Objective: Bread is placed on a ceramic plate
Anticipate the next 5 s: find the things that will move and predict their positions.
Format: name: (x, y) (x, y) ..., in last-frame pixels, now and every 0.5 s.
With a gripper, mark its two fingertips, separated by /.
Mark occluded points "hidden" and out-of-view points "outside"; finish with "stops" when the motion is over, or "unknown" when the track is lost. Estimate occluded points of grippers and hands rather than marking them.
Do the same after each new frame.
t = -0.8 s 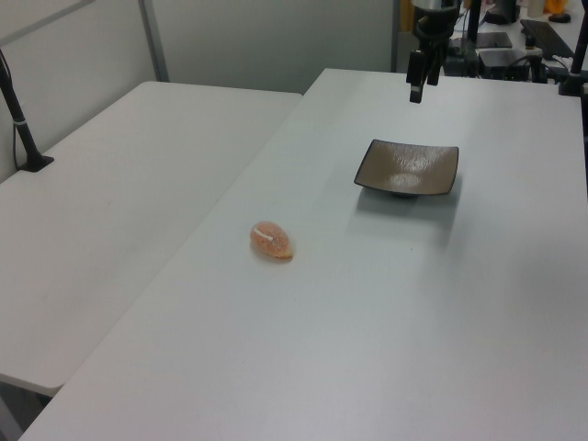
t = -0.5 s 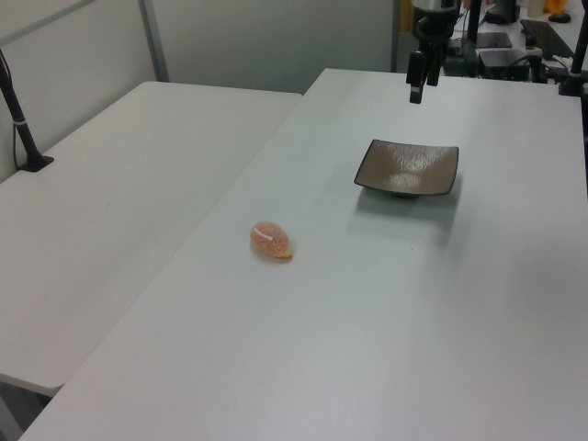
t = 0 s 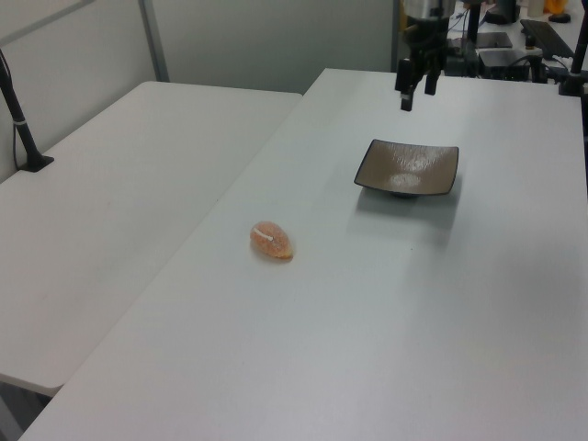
bread roll: (271, 240) (271, 240) (271, 240) (271, 240) (271, 240) (271, 240) (273, 239) (270, 226) (303, 170) (354, 163) (390, 173)
gripper: (429, 96)/(406, 110) (381, 130)/(349, 140) (331, 171)/(294, 176) (318, 202)/(281, 210) (309, 211)/(273, 219) (294, 230)/(260, 239) (287, 234)/(263, 240) (279, 225)/(262, 230) (307, 166)/(292, 171) (369, 149)/(358, 157) (398, 169)/(388, 179)

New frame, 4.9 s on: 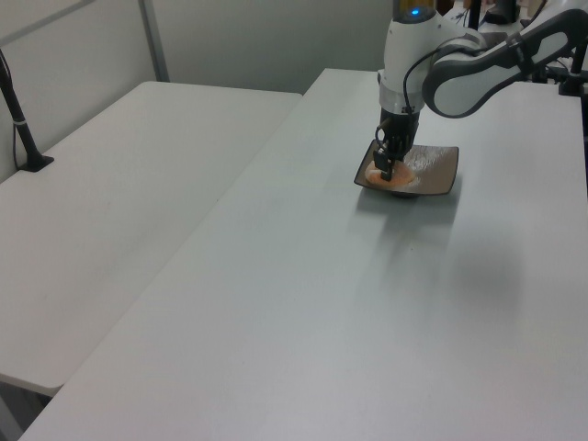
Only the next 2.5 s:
gripper: (396, 168)/(386, 178) (402, 171)/(391, 182) (408, 168)/(392, 184) (405, 156)/(384, 176) (411, 113)/(389, 132) (444, 72)/(428, 91)

